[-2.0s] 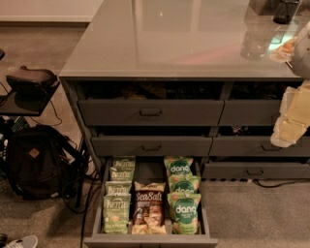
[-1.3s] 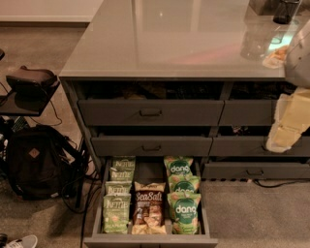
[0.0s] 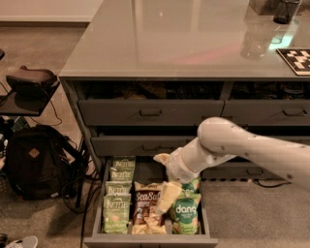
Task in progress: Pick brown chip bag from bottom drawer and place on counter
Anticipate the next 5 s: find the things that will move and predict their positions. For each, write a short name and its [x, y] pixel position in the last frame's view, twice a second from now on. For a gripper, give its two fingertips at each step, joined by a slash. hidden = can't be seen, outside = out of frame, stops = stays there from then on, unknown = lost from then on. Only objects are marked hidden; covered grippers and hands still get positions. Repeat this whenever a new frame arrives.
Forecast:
robot gripper: [159, 212]/[155, 158] [153, 205]/[155, 160] [150, 203]/[153, 162] [147, 204]/[151, 163] [145, 204]/[148, 164] [144, 208]/[148, 171] [144, 209]/[149, 176] [145, 208]/[153, 178] [145, 208]/[154, 179] [143, 212]/[153, 184] [139, 217]/[150, 191]

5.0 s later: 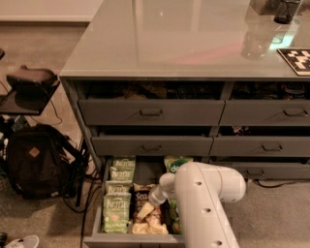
brown chip bag: [149, 210] [148, 210] [147, 210] [146, 211] [146, 210] [146, 209] [146, 210] [148, 205] [147, 202] [150, 190] [152, 173]
robot gripper: [139, 217]/[150, 191] [141, 217]/[151, 193] [142, 212]/[148, 198] [143, 208]/[147, 202] [144, 207]/[147, 202] [144, 206]/[146, 202] [144, 205]/[146, 201] [143, 200]/[145, 195] [143, 198]/[146, 191] [146, 184]/[149, 175] [148, 166]/[151, 156]

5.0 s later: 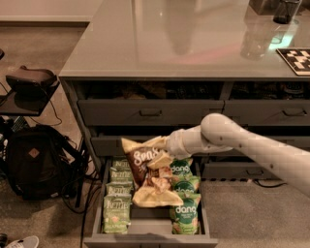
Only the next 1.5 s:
brown chip bag: [152, 173] [155, 164] [160, 156] [165, 150]
robot gripper: [148, 166]/[151, 156] [150, 156]/[153, 146] [156, 147]/[159, 137] [161, 140]/[165, 130]

